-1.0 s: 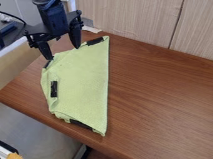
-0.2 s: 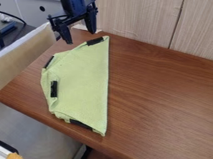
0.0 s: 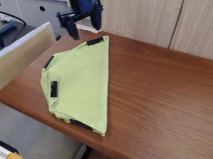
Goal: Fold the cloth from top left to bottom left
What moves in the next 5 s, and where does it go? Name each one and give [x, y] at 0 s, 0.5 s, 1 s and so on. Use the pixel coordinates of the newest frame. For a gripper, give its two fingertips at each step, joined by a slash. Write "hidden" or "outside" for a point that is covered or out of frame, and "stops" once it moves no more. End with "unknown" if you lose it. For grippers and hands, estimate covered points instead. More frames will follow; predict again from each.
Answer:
light green cloth with black tape: [80, 84] [80, 84] [80, 84] [80, 84] [80, 84] [80, 84] [80, 84] [82, 83] [83, 85] [81, 92] [81, 93]
black robot gripper: [77, 39]/[98, 30] [89, 36]/[110, 29] [97, 37]/[115, 32] [99, 46]/[114, 42] [103, 48]/[110, 46] [105, 48]/[109, 46] [103, 43]/[108, 41] [101, 33]/[105, 31] [91, 37]/[96, 35] [75, 62]/[80, 60] [65, 86]/[70, 84]

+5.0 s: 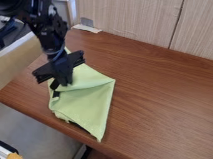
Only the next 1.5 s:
black robot gripper: [65, 86]/[70, 84] [63, 91]/[72, 88] [55, 97]/[80, 86] [61, 85]/[88, 76]

